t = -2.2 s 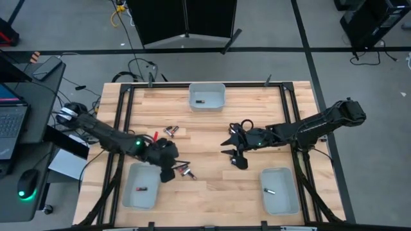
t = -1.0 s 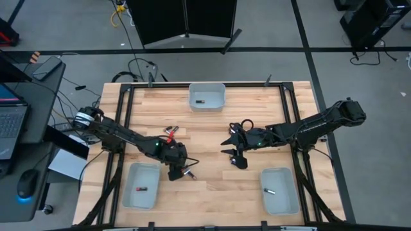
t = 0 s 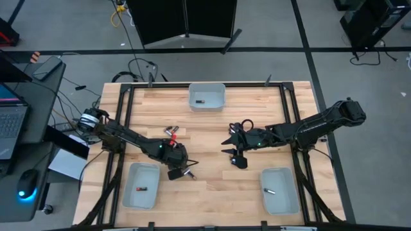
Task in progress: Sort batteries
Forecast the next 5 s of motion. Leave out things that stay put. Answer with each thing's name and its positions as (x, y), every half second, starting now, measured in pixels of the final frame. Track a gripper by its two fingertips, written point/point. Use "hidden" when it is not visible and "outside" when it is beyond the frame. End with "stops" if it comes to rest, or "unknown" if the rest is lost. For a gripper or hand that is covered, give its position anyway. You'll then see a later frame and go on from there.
silver battery: hidden hidden (205, 153) (209, 150) (212, 148) (213, 146) (214, 144) (229, 151) hidden hidden hidden
robot's left gripper: (176, 160)/(177, 163) (189, 157)/(190, 158) (206, 154)/(206, 155) (209, 151)/(209, 153) (212, 148)/(212, 150) (212, 147)/(212, 148) (213, 144)/(212, 149) (214, 141)/(213, 148) (214, 138)/(213, 145) (214, 131)/(213, 138) (213, 132)/(213, 139)
robot's right gripper: (222, 151)/(222, 145) (220, 150)/(221, 144) (214, 157)/(214, 150) (213, 152)/(214, 145) (212, 150)/(212, 144) (212, 148)/(212, 145) (213, 147)/(213, 144) (231, 152)/(231, 149) (260, 178)/(261, 176) (277, 187)/(278, 184) (273, 187)/(274, 185)

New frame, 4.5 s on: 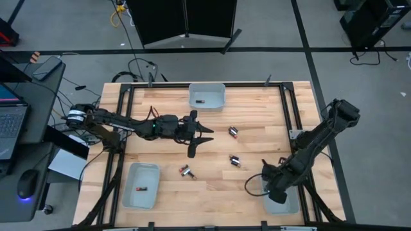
robot's left gripper: (214, 131)/(213, 138) (213, 132)/(213, 139) (213, 132)/(213, 139) (213, 132)/(213, 139) (213, 133)/(213, 140) (213, 133)/(213, 140) (213, 135)/(213, 142) (213, 135)/(213, 142) (206, 131)/(206, 137) (177, 125)/(178, 130) (164, 125)/(166, 130)
robot's right gripper: (277, 187)/(278, 184) (273, 187)/(274, 185) (272, 188)/(272, 186) (272, 188)/(272, 185) (271, 189)/(271, 185) (270, 192)/(271, 185) (272, 190)/(272, 184) (251, 169)/(251, 169) (233, 158)/(233, 157) (230, 144)/(230, 144) (228, 138)/(228, 138)

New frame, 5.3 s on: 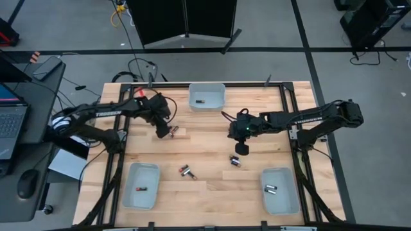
robot's left gripper: (166, 124)/(168, 128) (166, 123)/(170, 130) (167, 123)/(170, 129) (167, 123)/(168, 125) (174, 111)/(175, 113) (194, 90)/(195, 92) (201, 96)/(201, 97) (203, 99)/(203, 100) (203, 100)/(204, 101) (204, 97)/(205, 103) (209, 91)/(211, 97)

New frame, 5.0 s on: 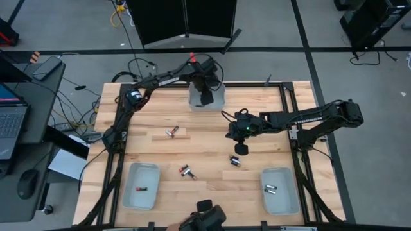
red and black battery: hidden hidden hidden (232, 134) (232, 134) (232, 134) (232, 134) (231, 140) (224, 141) (218, 140) (218, 140)
robot's left gripper: (209, 91)/(211, 97) (228, 89)/(229, 94) (228, 93)/(229, 95) (212, 99)/(213, 102) (194, 110)/(194, 112) (192, 112)/(193, 114) (192, 112)/(193, 115) (193, 115)/(193, 117) (195, 130)/(196, 133) (208, 135)/(208, 141) (217, 137)/(216, 142)
robot's right gripper: (226, 138)/(226, 136) (227, 138)/(227, 137) (228, 141)/(228, 140) (237, 141)/(238, 139) (236, 140)/(239, 135) (235, 140)/(239, 135) (235, 140)/(237, 138) (235, 145)/(236, 143) (223, 145)/(224, 143) stops

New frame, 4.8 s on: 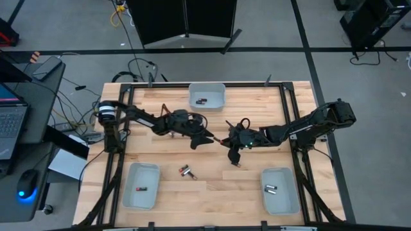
red and black battery: (218, 140) (218, 140) hidden hidden hidden hidden hidden hidden hidden (148, 184) (148, 184)
robot's left gripper: (214, 136)/(214, 142) (217, 138)/(217, 143) (218, 139)/(218, 141) (212, 140)/(212, 141) (172, 146)/(172, 148) (138, 173)/(139, 175) (139, 176)/(140, 178) (140, 176)/(141, 181) (139, 172)/(140, 178) (159, 168)/(159, 168) (186, 167)/(186, 167)

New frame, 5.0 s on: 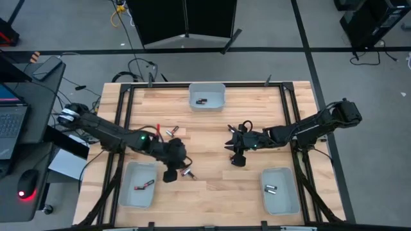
robot's left gripper: (186, 167)/(186, 167) (195, 170)/(193, 175) (196, 172)/(192, 179) (196, 172)/(193, 176) (203, 163)/(203, 165) (202, 119)/(202, 121) (203, 95)/(203, 97) (203, 97)/(203, 98) (204, 99)/(204, 100) (205, 96)/(206, 101) (211, 93)/(213, 97)

